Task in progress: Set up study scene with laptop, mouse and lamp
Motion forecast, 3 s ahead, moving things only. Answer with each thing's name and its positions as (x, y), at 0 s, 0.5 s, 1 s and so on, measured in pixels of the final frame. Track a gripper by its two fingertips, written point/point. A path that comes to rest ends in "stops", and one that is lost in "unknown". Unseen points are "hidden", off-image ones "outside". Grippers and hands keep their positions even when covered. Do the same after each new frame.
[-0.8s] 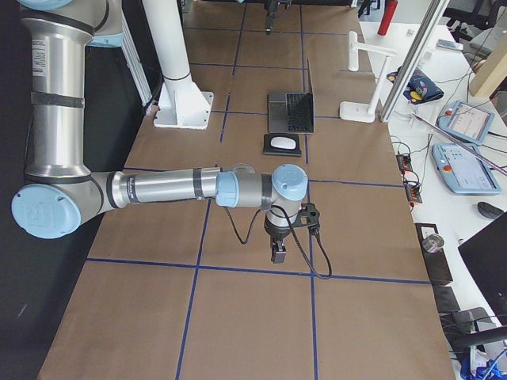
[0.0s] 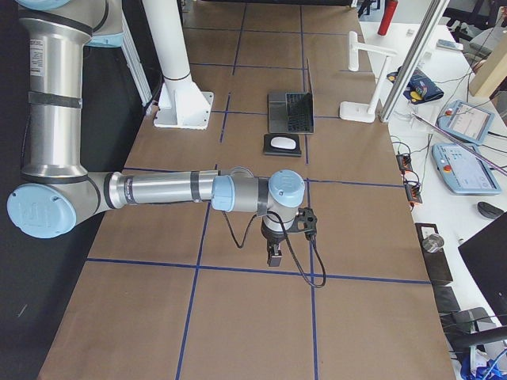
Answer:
robot's right gripper: (268, 235)/(271, 262) (269, 237)/(271, 264) (268, 240)/(269, 268) (266, 250)/(263, 279) stops

